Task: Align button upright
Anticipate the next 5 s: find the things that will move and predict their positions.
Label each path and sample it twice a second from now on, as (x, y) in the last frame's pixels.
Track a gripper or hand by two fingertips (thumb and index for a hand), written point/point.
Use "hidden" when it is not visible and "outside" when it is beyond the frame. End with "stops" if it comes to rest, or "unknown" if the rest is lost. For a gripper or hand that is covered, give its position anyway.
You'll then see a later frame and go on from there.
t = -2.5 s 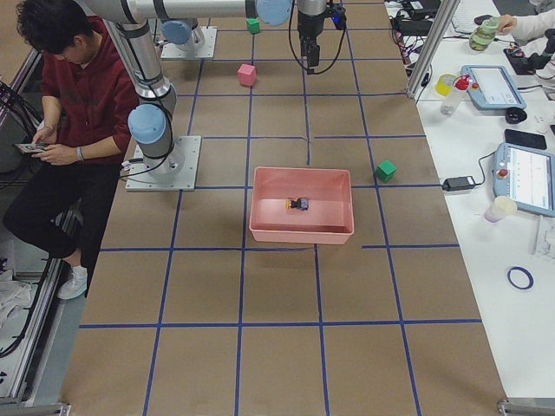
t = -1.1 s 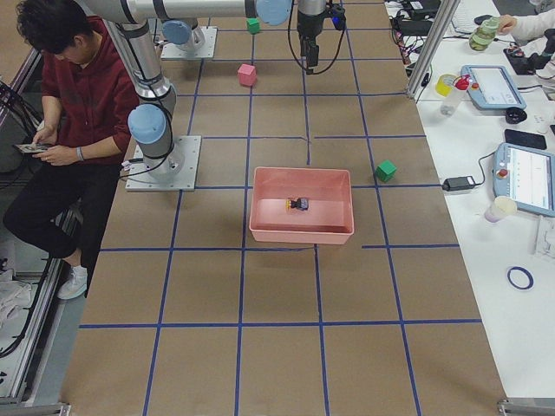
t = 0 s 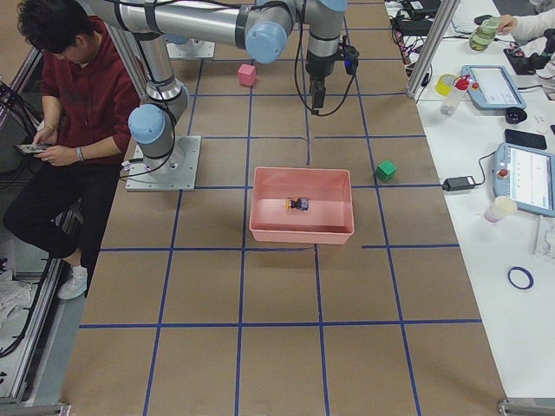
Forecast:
yellow-capped black push button: (297, 204) (297, 204) (297, 204) (297, 204) (297, 204) (297, 204) (297, 206) (302, 199) (311, 187) (318, 166) (324, 135)
robot's right gripper: (313, 98)/(315, 118) (317, 149)/(317, 171) (313, 174)/(312, 195) (305, 184)/(303, 205) (298, 190)/(295, 211) (295, 195)/(291, 216) (294, 200)/(291, 216) (295, 202)/(294, 211) (302, 189)/(301, 198) (317, 162)/(317, 171) (324, 118)/(325, 125)

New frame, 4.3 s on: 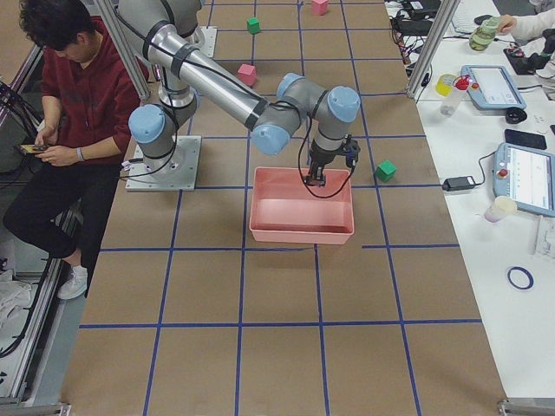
yellow-capped black push button: (316, 180) (321, 149) (327, 118) (330, 99) (330, 91) (330, 83) (329, 84) (326, 86) stops
robot's right gripper: (310, 177)/(310, 186) (322, 138)/(323, 146) (326, 104)/(327, 110) (327, 94)/(328, 100) (328, 85)/(329, 91) (327, 81)/(328, 87) (326, 82)/(327, 88) (321, 82)/(322, 89) (321, 76)/(323, 87) (318, 63)/(321, 77) (310, 63)/(313, 79)

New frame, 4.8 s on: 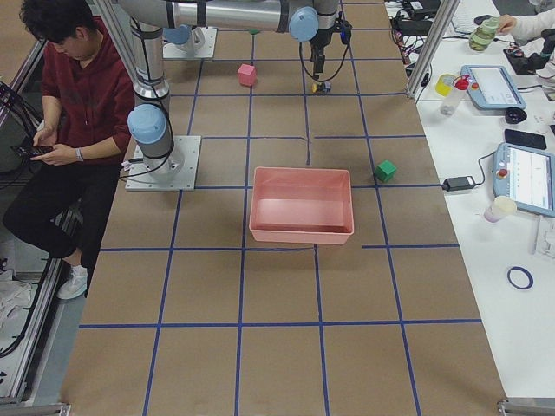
hand on the left: (36, 144)/(36, 149) (35, 144)/(37, 149) (33, 143)/(38, 148) (33, 143)/(38, 148) (34, 143)/(38, 148) (37, 147)/(43, 151) (40, 151)/(49, 155) outside outside outside outside
hand on the right: (47, 147)/(31, 159) (45, 150)/(34, 159) (44, 154)/(36, 160) (43, 155)/(37, 160) (43, 154)/(37, 159) (43, 164)/(38, 170) (44, 175)/(40, 183) (45, 186)/(40, 193) (40, 198)/(36, 204) (37, 208)/(34, 214) (45, 209)/(44, 216)
robot's left gripper: outside outside outside outside outside outside (290, 3)/(290, 11) (297, 36)/(296, 46) (309, 53)/(309, 63) (319, 65)/(320, 76) (322, 75)/(322, 86)
robot's right gripper: (314, 63)/(316, 79) (308, 67)/(313, 82) (309, 68)/(314, 83) (309, 68)/(314, 83) (308, 68)/(313, 83) (305, 66)/(311, 81) (301, 63)/(306, 78) (302, 60)/(307, 76) (302, 53)/(308, 68) (297, 45)/(302, 62) (293, 44)/(298, 61)

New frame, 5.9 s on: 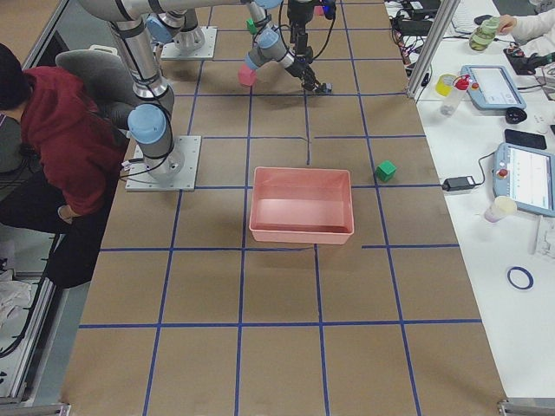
yellow-capped black push button: (322, 88) (316, 84) (310, 80) (304, 76) (305, 81) (307, 83) (311, 84) stops
robot's left gripper: (320, 86)/(320, 91) (322, 80)/(322, 86) (316, 72)/(316, 78) (302, 71)/(303, 77) (303, 79)/(304, 83) (306, 79)/(308, 84) (307, 79)/(309, 84) (309, 69)/(314, 78) (309, 35)/(313, 44) (292, 2)/(289, 10) outside

